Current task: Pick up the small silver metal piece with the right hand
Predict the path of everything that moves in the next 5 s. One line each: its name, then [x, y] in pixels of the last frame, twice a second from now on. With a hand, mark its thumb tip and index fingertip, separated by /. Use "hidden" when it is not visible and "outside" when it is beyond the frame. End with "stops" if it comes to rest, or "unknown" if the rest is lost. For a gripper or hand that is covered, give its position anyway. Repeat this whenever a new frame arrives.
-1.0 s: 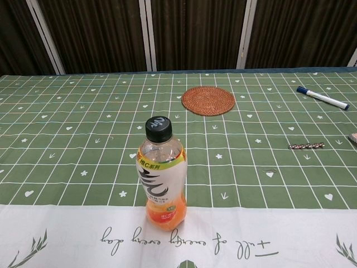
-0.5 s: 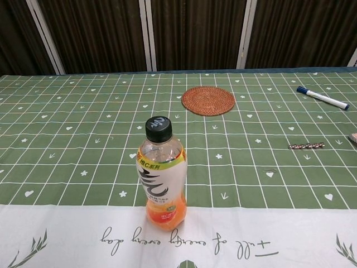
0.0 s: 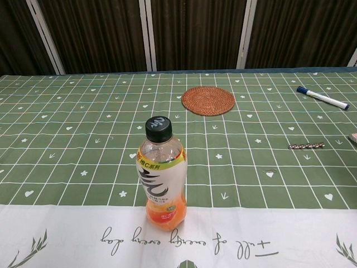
silver magnetic bead chain: [306, 146] [306, 146] [306, 146] [306, 146] [306, 146] [306, 146] [306, 146] [306, 146] [306, 146] [299, 143] [276, 124]
right hand: outside [326, 127]/[318, 103] [298, 135]/[296, 119] [287, 142]/[286, 130] [285, 147]/[284, 136] [286, 147]/[284, 140] [285, 149]/[284, 144] [287, 150]/[285, 144] [292, 150]/[289, 143] [284, 145]/[283, 140] [266, 118]/[265, 113]

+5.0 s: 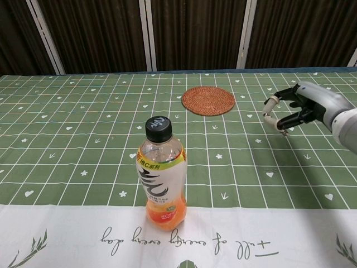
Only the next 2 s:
silver magnetic bead chain: [276, 124] [267, 113] [262, 121] [266, 136] [268, 145]
right hand: [266, 118]/[265, 113] [263, 98]/[263, 101] [259, 107]/[259, 109] [263, 121]/[263, 123] [265, 131]/[265, 132]

